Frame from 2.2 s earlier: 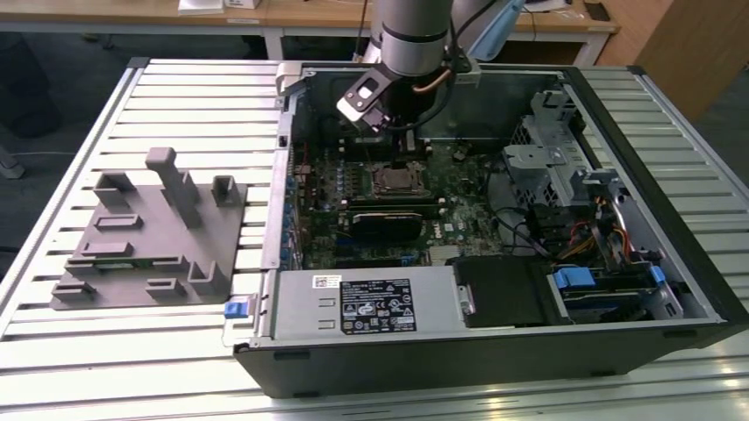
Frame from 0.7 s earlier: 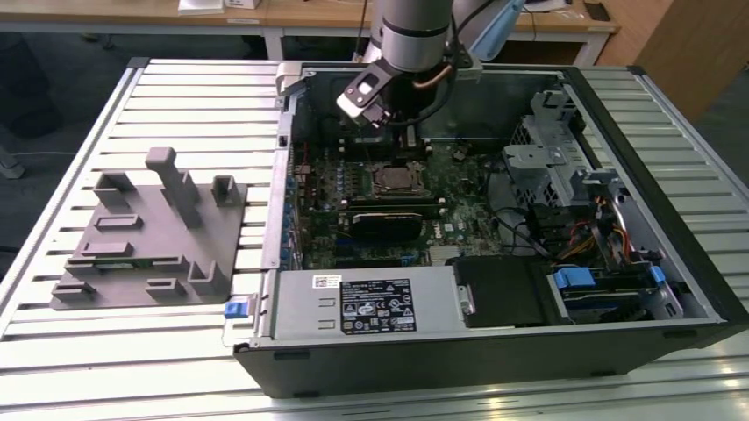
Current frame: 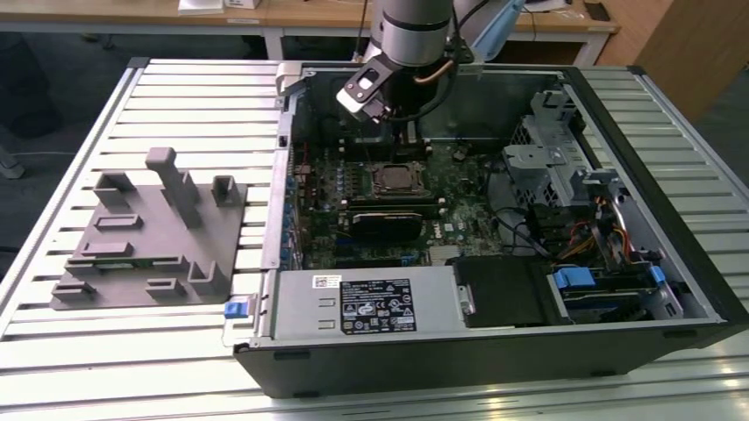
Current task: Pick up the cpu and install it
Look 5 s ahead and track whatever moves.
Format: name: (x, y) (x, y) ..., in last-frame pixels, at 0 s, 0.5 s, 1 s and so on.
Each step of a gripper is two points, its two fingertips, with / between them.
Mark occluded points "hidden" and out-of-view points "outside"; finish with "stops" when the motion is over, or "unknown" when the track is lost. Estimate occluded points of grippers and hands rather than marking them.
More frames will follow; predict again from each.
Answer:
gripper: (399, 165)/(399, 165) (399, 164)/(399, 163) (399, 162)/(399, 162) (400, 160)/(400, 160) (400, 159)/(400, 159) (400, 157)/(400, 157) (400, 156)/(400, 156) (401, 154)/(400, 154) (401, 152)/(401, 152) (401, 148)/(401, 148) (402, 144)/(402, 144)

